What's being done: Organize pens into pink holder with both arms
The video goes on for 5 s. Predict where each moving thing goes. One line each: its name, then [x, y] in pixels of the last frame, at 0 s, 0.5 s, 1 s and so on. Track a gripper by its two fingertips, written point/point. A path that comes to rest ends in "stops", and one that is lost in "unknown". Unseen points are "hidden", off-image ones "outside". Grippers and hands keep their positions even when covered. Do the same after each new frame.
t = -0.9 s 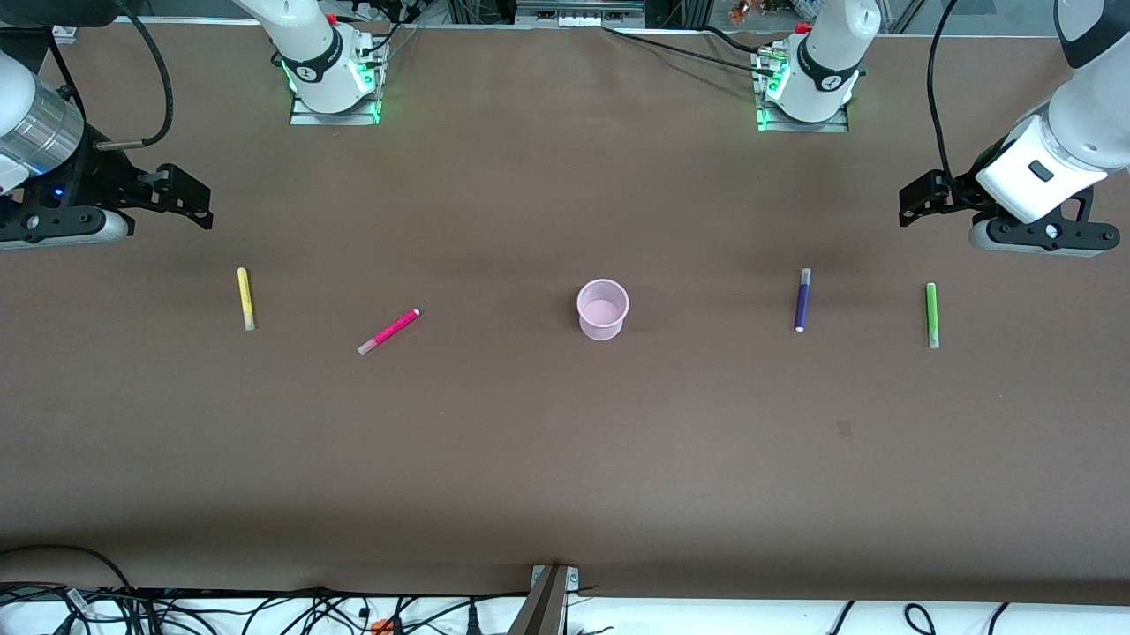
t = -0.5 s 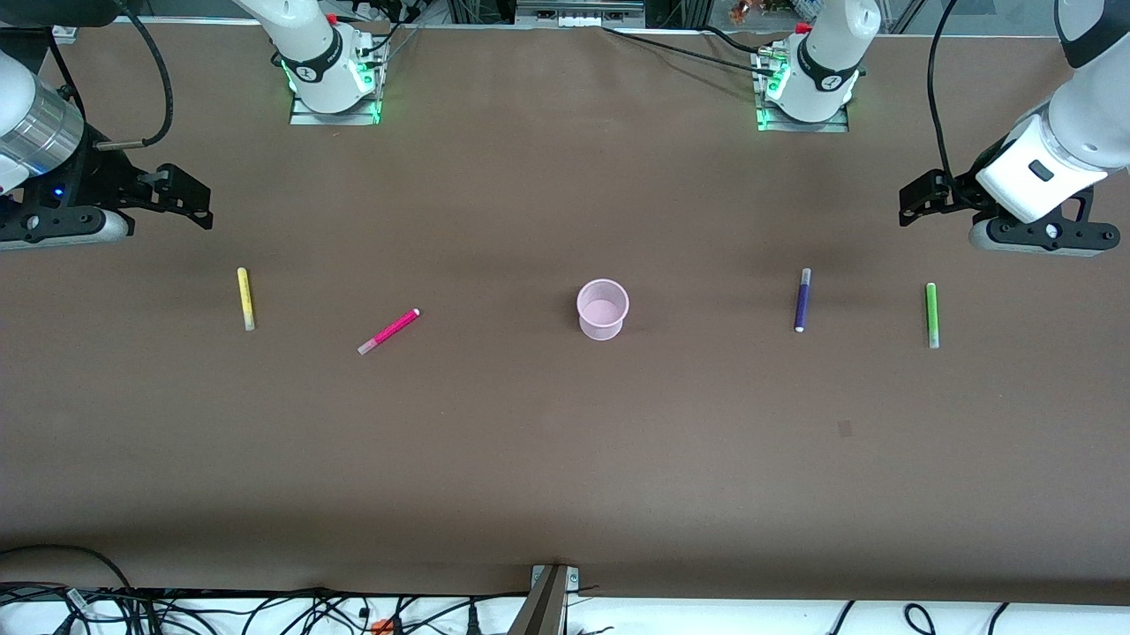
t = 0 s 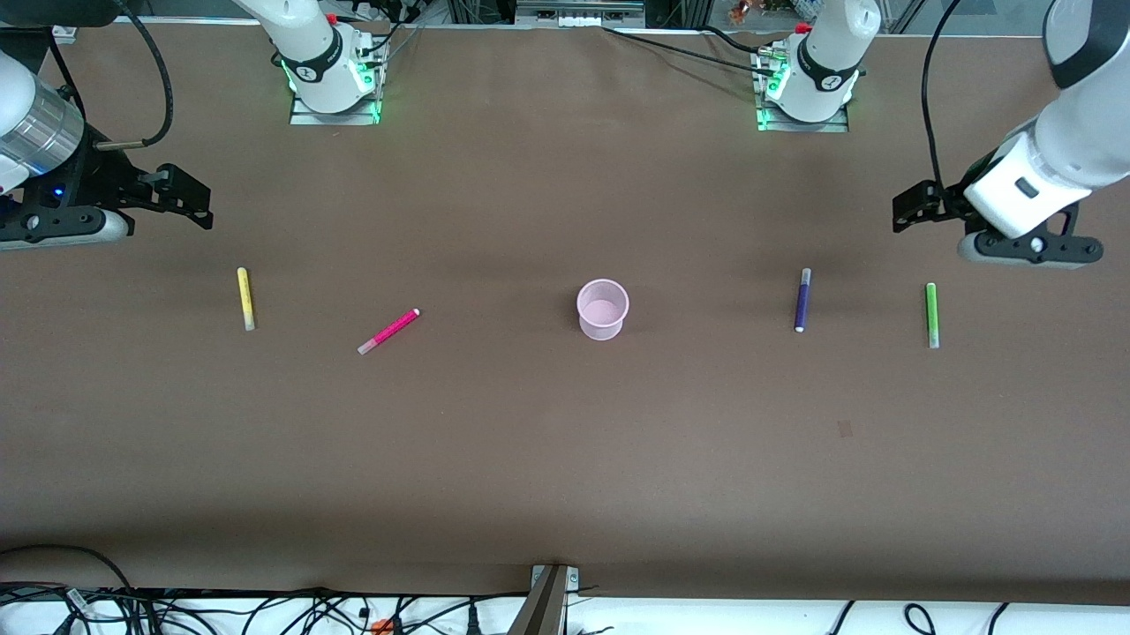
purple pen: [802, 300] [802, 300] [802, 300] [802, 300] [802, 300] [803, 300] [789, 294] [767, 284] [727, 277] [655, 282] [598, 282]
robot's left gripper: [895, 226]/[961, 231] [850, 266]/[909, 272] [796, 306]/[846, 317] [778, 322]/[822, 338] [784, 318]/[818, 330] [794, 319]/[803, 323] [799, 320]/[807, 323] [790, 305]/[799, 308] [712, 295]/[718, 302] [645, 293]/[648, 303] [571, 282]/[572, 293]
robot's right gripper: [136, 230]/[207, 224] [163, 251]/[230, 245] [186, 260]/[249, 254] [196, 260]/[259, 256] [244, 253]/[302, 264] [332, 276]/[372, 304] [393, 304]/[424, 335] [398, 304]/[427, 334] [403, 308]/[423, 328] [411, 317]/[416, 323] [416, 315]/[421, 321]

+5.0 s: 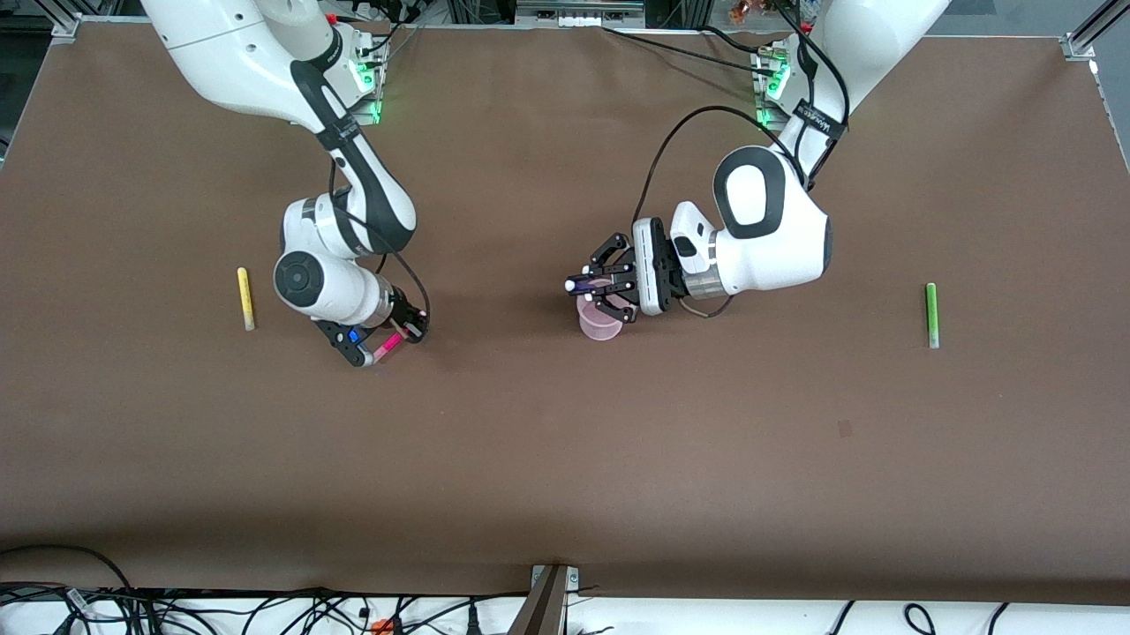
pink pen: [395, 340] [395, 338] [375, 309] [427, 280] [523, 289] [608, 277] [628, 277] [618, 286] [611, 297] [606, 305] [606, 305]
purple pen: [597, 282] [604, 295] [599, 307] stops
robot's left gripper: [571, 282]/[572, 293] [580, 292]/[580, 302] [585, 267]/[589, 313] [636, 276]/[647, 333] [711, 274]/[725, 329] [808, 282]/[846, 324] [855, 264]/[911, 288] [889, 260]/[957, 275] [946, 259]/[1026, 267] [921, 247]/[993, 249] [913, 245]/[984, 248]
robot's right gripper: [416, 315]/[422, 321] [417, 312]/[422, 318] [396, 278]/[402, 286] [454, 252]/[459, 262] [554, 268]/[558, 278] [639, 249]/[643, 259] [653, 249]/[657, 258] [640, 259]/[644, 268] [624, 265]/[635, 295] [570, 281]/[588, 328] [412, 259]/[440, 295]

